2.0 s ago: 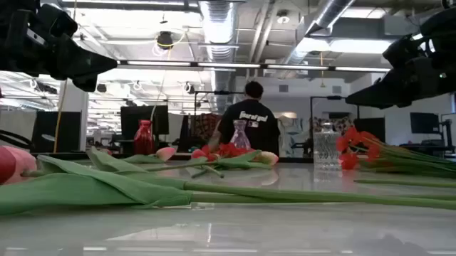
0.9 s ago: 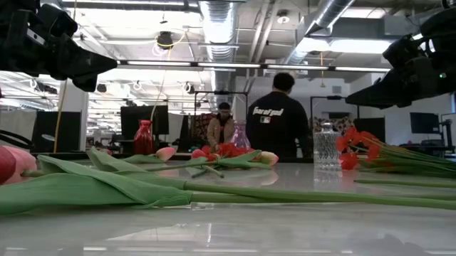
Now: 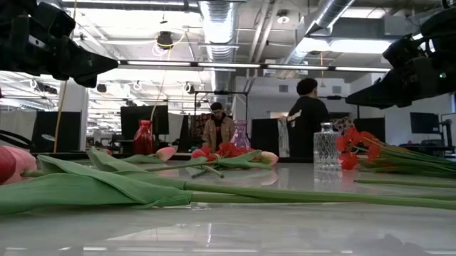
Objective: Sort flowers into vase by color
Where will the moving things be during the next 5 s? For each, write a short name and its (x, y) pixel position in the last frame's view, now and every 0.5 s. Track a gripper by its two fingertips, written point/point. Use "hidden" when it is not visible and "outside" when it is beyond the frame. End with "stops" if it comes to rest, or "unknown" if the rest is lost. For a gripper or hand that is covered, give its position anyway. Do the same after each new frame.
robot's left gripper: (116, 66)/(116, 66) (114, 63)/(114, 63) (121, 68)/(121, 68) (115, 43)/(115, 43) (135, 38)/(134, 38) (132, 61)/(140, 54) (117, 110)/(129, 112) (111, 141)/(122, 145) (114, 156)/(124, 159) (111, 163)/(118, 164) (118, 161)/(119, 161)
robot's right gripper: (348, 103)/(346, 105) (348, 103)/(346, 105) (342, 85)/(341, 87) (327, 70)/(325, 73) (305, 46)/(303, 49) (280, 58)/(279, 60) (274, 62)/(273, 63) (277, 66)/(276, 67) (275, 63)/(274, 64) stops

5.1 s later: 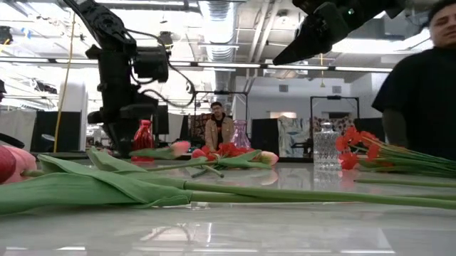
pink tulip: (157, 152) (160, 99) (161, 56) (157, 50) (157, 53) (157, 60) (157, 67) (157, 74) (155, 82) (156, 89) (157, 90)
red glass vase: (143, 142) (143, 142) (143, 142) (143, 142) (143, 142) (141, 142) (138, 142) (135, 142) stops
robot's left gripper: (124, 156)/(124, 156) (153, 102)/(153, 102) (162, 60)/(162, 60) (157, 55)/(157, 55) (155, 61)/(155, 61) (163, 72)/(163, 72) (157, 72)/(157, 72) (151, 92)/(151, 92) (148, 102)/(148, 102) (147, 96)/(152, 95) (145, 81)/(150, 76)
robot's right gripper: (275, 63)/(274, 64) (275, 63)/(274, 64) (275, 63)/(274, 65) (275, 64)/(274, 65) (274, 66)/(274, 67) (273, 66)/(273, 67) (274, 68)/(274, 69) (273, 68)/(274, 69) (272, 66)/(273, 67) (275, 71)/(275, 72) (281, 77)/(282, 79)

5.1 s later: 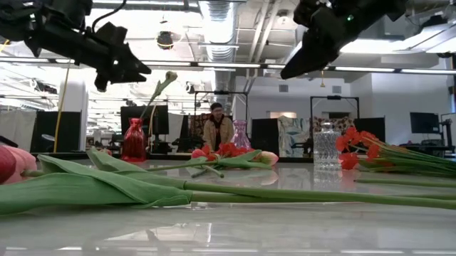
robot's left gripper: (147, 80)/(151, 73) (163, 67)/(165, 58) (181, 59)/(178, 49) (238, 33)/(234, 17) (394, 10)/outside outside outside outside outside outside outside
robot's right gripper: (282, 75)/(282, 78) (300, 69)/(300, 75) (368, 48)/(365, 63) outside outside outside outside outside outside outside outside

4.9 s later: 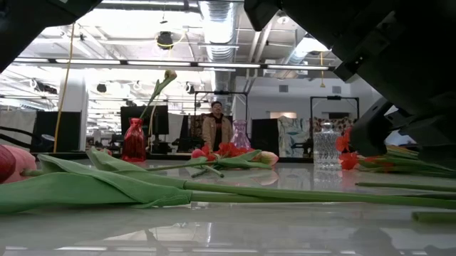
pink tulip: (435, 217) (425, 146) (406, 164) (385, 102) (389, 109) (384, 111) (314, 82) (234, 160) (222, 164) stops
green flower stem: (407, 187) (413, 164) (398, 170) (392, 118) (394, 110) (395, 104) hidden (381, 180) stops
robot's left gripper: outside outside outside (417, 105)/(417, 105) (338, 97)/(338, 97) (313, 44)/(313, 44) (235, 3)/(235, 3) outside (189, 8)/(189, 8) (171, 129)/(170, 121) (179, 163)/(177, 161)
robot's right gripper: outside outside outside outside outside outside outside outside/(444, 14) (446, 20)/(434, 33) (434, 23)/(423, 35) (434, 25)/(423, 36)

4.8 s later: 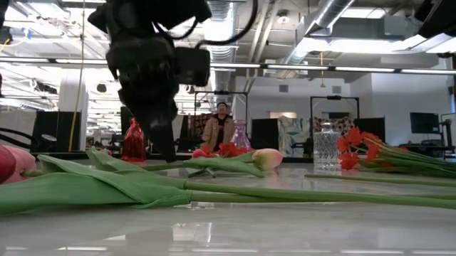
pink tulip: (222, 164) (222, 164) (222, 164) (229, 112) (182, 54) (151, 35) (153, 41) (154, 44) (154, 49) (155, 53) (153, 56)
robot's left gripper: (172, 163)/(170, 158) (175, 169)/(173, 169) (172, 177)/(171, 178) (188, 152)/(188, 152) (206, 14)/(206, 14) (167, 19)/(167, 19) (162, 28)/(162, 28) (156, 39)/(156, 39) (156, 52)/(156, 52) (156, 58)/(156, 58) (154, 60)/(154, 60)
robot's right gripper: (434, 24)/(423, 35) (434, 26)/(423, 37) (431, 32)/(421, 42) (438, 33)/(426, 43) (438, 33)/(426, 43) (410, 40)/(401, 47) (348, 65)/(346, 68) (333, 76)/(333, 78) stops

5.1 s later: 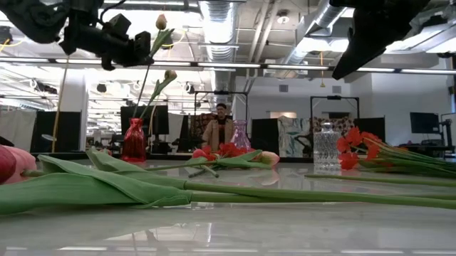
pink tulip: (153, 57) (151, 66) (152, 76) (152, 81) stops
robot's left gripper: (153, 63)/(153, 63) (150, 71)/(150, 71) (150, 88)/(150, 88) (150, 101)/(150, 101) (149, 97)/(151, 97) (143, 98)/(148, 96) (142, 95)/(150, 93) (144, 91)/(150, 88) (145, 104)/(149, 98) (147, 102)/(150, 91) (141, 94)/(140, 80)
robot's right gripper: (334, 77)/(333, 79) (331, 75)/(331, 77) (329, 73)/(329, 76) (329, 73)/(329, 76) (330, 73)/(329, 76) (330, 74)/(329, 76) (330, 73)/(329, 76) (330, 74)/(329, 76) (331, 73)/(330, 76) (321, 70)/(321, 73) (289, 63)/(290, 66)

